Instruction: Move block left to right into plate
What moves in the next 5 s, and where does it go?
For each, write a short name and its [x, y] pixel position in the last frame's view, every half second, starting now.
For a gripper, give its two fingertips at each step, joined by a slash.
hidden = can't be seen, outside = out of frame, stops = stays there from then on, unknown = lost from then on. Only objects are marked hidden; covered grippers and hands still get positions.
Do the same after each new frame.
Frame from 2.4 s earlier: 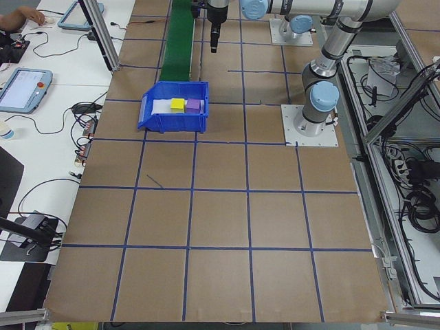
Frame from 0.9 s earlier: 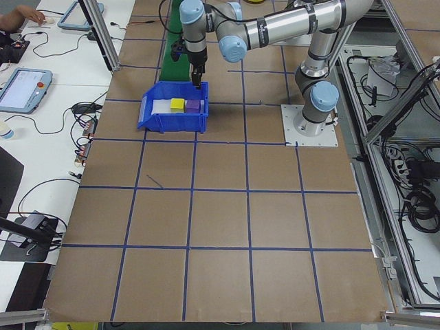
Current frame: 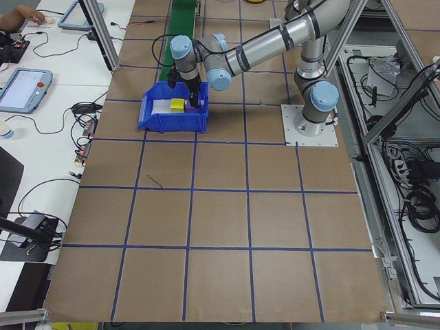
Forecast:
purple block: [193, 106] [193, 106] [192, 105] [191, 105] [190, 86] [188, 73] [185, 72] [182, 71] [180, 70] stops
right gripper: [195, 108]/[195, 101] [194, 108]/[194, 101] [193, 108]/[193, 102] [192, 109]/[192, 102] [192, 90]/[192, 83] [190, 78]/[191, 71] [187, 77]/[188, 70] [184, 77]/[185, 69] [180, 78]/[181, 71] [176, 83]/[177, 77] [171, 89]/[173, 83]

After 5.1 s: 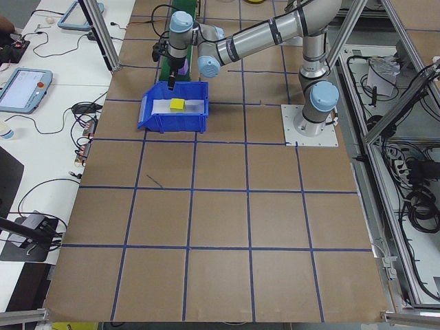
purple block: [181, 67] hidden hidden hidden hidden [183, 45] hidden hidden hidden hidden hidden
yellow block: [177, 105] [177, 105] [177, 105] [177, 105] [177, 105] [177, 104] [174, 94] [171, 84] [176, 69] [178, 62] [176, 66]
right gripper: [170, 90]/[172, 84] [172, 96]/[173, 89] [173, 101]/[175, 94] [174, 107]/[177, 100] [175, 109]/[177, 102] [176, 109]/[176, 101] [174, 98]/[175, 91] [172, 86]/[174, 80] [176, 71]/[178, 65] [177, 63]/[179, 57] [176, 65]/[178, 59]

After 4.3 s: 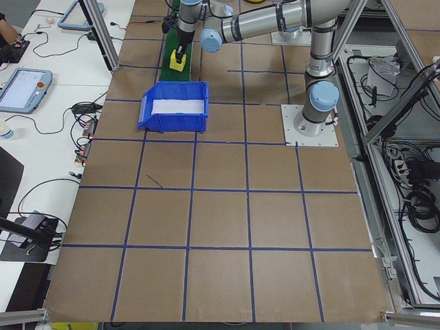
purple block: hidden hidden hidden hidden hidden [186, 14] [187, 8] [188, 2] hidden hidden hidden
yellow block: [178, 60] [177, 65] [176, 69] [176, 69] [176, 65] [177, 60] [177, 56] [178, 52] [178, 49] [179, 45] [179, 41]
right gripper: [178, 63]/[180, 56] [177, 64]/[179, 58] [175, 66]/[177, 60] [181, 66]/[183, 60] [197, 62]/[198, 56] [210, 58]/[211, 54] [211, 58]/[211, 53] stops

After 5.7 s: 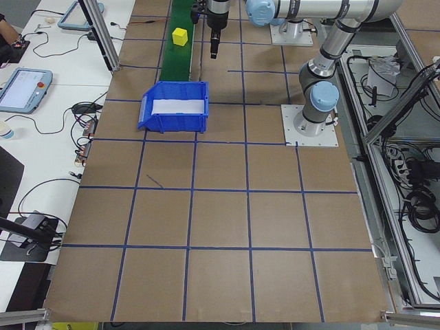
yellow block: [180, 36] [180, 33] [181, 29] [181, 26] [182, 22] [185, 16] [188, 9] [191, 1] hidden hidden hidden

